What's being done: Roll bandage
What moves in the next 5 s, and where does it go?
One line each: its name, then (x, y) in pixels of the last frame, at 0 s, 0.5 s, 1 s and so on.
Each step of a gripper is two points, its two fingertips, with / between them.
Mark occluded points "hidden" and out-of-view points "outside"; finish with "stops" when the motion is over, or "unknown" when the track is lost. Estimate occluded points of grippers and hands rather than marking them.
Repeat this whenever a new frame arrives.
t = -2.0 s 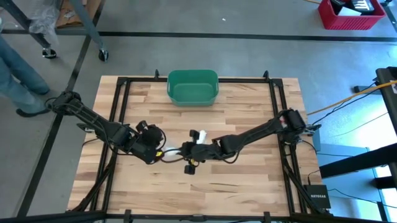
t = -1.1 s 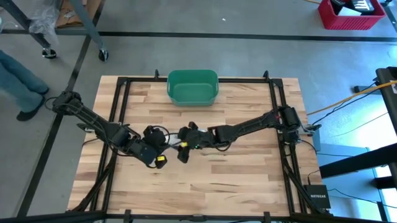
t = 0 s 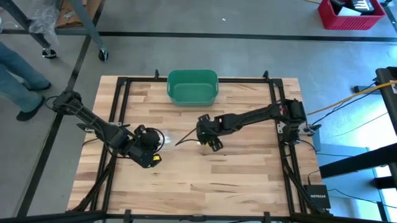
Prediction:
clear plastic zip bag: (169, 141) (169, 141) (170, 141) (171, 144) (173, 152) (173, 152) (171, 151) (171, 151) (172, 151) (171, 149) (179, 153)
white bandage roll: (165, 140) (165, 140) (166, 141) (167, 143) (169, 150) (170, 149) (167, 148) (168, 147) (168, 147) (171, 146) (182, 151)
white bandage roll: (201, 138) (200, 141) (190, 149) (181, 154) (176, 152) (175, 152) (169, 152) (168, 153) (169, 153) (171, 151) (182, 155)
robot's left gripper: (160, 144)/(160, 144) (161, 144)/(161, 144) (161, 144)/(161, 145) (165, 146)/(165, 146) (168, 152)/(168, 152) (170, 154)/(170, 154) (165, 152)/(165, 153) (164, 155)/(164, 155) (165, 155)/(165, 155) (165, 153)/(165, 153) (156, 150)/(157, 157)
robot's right gripper: (206, 141)/(202, 130) (205, 141)/(202, 136) (202, 141)/(202, 139) (181, 153)/(181, 151) (178, 153)/(178, 149) (181, 155)/(181, 145) (188, 154)/(186, 142) (191, 156)/(191, 144) (187, 158)/(186, 146) (185, 148)/(185, 147) (193, 144)/(193, 143)

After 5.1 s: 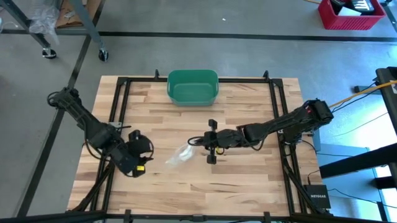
clear plastic zip bag: (181, 155) (177, 151) (178, 150) (180, 151) (186, 134) (186, 129) (182, 135) (177, 144) (174, 151) stops
white bandage roll: (185, 152) (180, 149) (181, 150) (184, 154) (187, 138) (187, 134) (185, 138) (178, 144) (176, 151) stops
white bandage roll: (185, 157) (181, 152) (182, 153) (185, 156) (189, 142) (189, 138) (187, 142) (179, 148) (177, 155) stops
robot's left gripper: (152, 151)/(153, 158) (160, 153)/(161, 159) (164, 148)/(165, 153) (166, 149)/(166, 149) (172, 141)/(172, 142) (173, 143)/(173, 144) (170, 146)/(170, 147) (163, 149)/(163, 150) (161, 154)/(162, 154) stops
robot's right gripper: (195, 143)/(195, 142) (195, 142)/(195, 142) (195, 143)/(195, 142) (210, 143)/(211, 139) (177, 159)/(178, 151) (174, 144)/(176, 140) (176, 147)/(177, 146) (179, 154)/(180, 147) (176, 152)/(177, 145) (177, 154)/(178, 147) (176, 160)/(176, 151)

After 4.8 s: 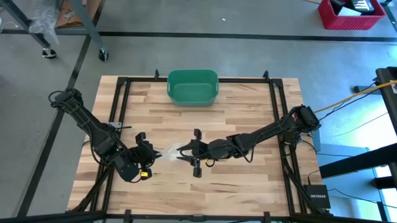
robot's right gripper: (177, 156)/(177, 149) (172, 154)/(173, 142) (164, 155)/(163, 144) (168, 157)/(166, 146) (166, 160)/(164, 149) (164, 163)/(162, 153) (165, 163)/(163, 153) (165, 162)/(163, 152) (167, 163)/(165, 152) (164, 160)/(163, 149) (165, 153)/(165, 152)

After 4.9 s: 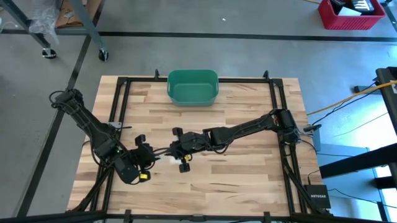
robot's left gripper: (160, 157)/(160, 158) (152, 153)/(153, 158) (156, 152)/(157, 156) (157, 154)/(157, 154) (156, 157)/(156, 157) (154, 160)/(154, 160) stops
robot's right gripper: (165, 154)/(165, 152) (165, 152)/(165, 152) (165, 152)/(165, 151) (163, 152)/(163, 149) (159, 151)/(159, 144) (154, 163)/(153, 156) (151, 162)/(150, 154) stops

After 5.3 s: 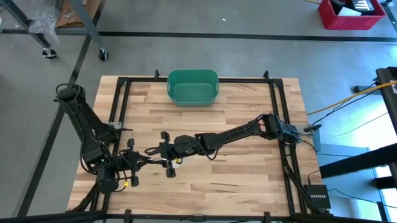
clear plastic zip bag: (166, 161) (166, 161) (167, 162) (167, 162) (167, 162) (166, 165) (169, 168) (171, 168) (172, 167) stops
white bandage roll: (172, 161) (173, 160) (172, 161) (172, 161) (172, 162) (169, 167) (174, 170) (175, 170) stops
white bandage roll: (173, 165) (174, 164) (172, 165) (172, 165) (172, 165) (169, 171) (174, 176) stops
robot's left gripper: (154, 160)/(154, 160) (154, 160)/(154, 160) (154, 160)/(154, 160) (154, 160)/(154, 160) (154, 160)/(154, 160) (152, 160)/(152, 160) (155, 160)/(155, 162) (158, 156)/(159, 161) (161, 155)/(161, 155) (158, 150)/(158, 150) (152, 150)/(152, 150)
robot's right gripper: (149, 161)/(148, 154) (149, 159)/(149, 154) (150, 158)/(150, 157) (151, 161)/(151, 156) (152, 160)/(152, 159) (159, 162)/(159, 161) (161, 161)/(161, 160) (161, 161)/(161, 160) (162, 158)/(162, 157) (171, 153)/(171, 152) (190, 149)/(190, 148)

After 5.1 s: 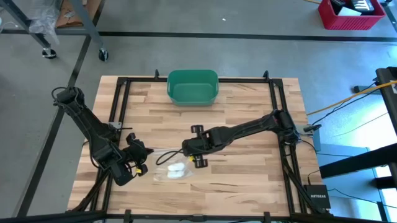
clear plastic zip bag: (172, 165) (174, 166) (181, 147) (194, 102) (205, 67) (207, 74) (210, 77) (210, 79) stops
white bandage roll: (176, 167) (179, 167) (186, 148) (197, 107) (206, 77) (206, 87) (207, 90) (205, 91) stops
white bandage roll: (176, 174) (179, 174) (187, 152) (197, 111) (205, 80) (209, 87) (211, 90) (209, 90) stops
robot's left gripper: (152, 151)/(152, 151) (155, 155)/(155, 155) (152, 154)/(153, 157) (151, 157)/(152, 161) (151, 157)/(152, 161) (152, 159)/(153, 163) (153, 163)/(154, 168) (153, 163)/(154, 168) (153, 163)/(154, 168) (160, 154)/(161, 158) (159, 127)/(159, 127)
robot's right gripper: (193, 148)/(193, 147) (194, 148)/(194, 146) (198, 138)/(198, 137) (209, 87)/(210, 86) (212, 73)/(213, 73) (212, 88)/(213, 88) (220, 89)/(221, 89) (219, 89)/(221, 89) (218, 84)/(225, 82) (217, 115)/(221, 108) (220, 119)/(220, 119)

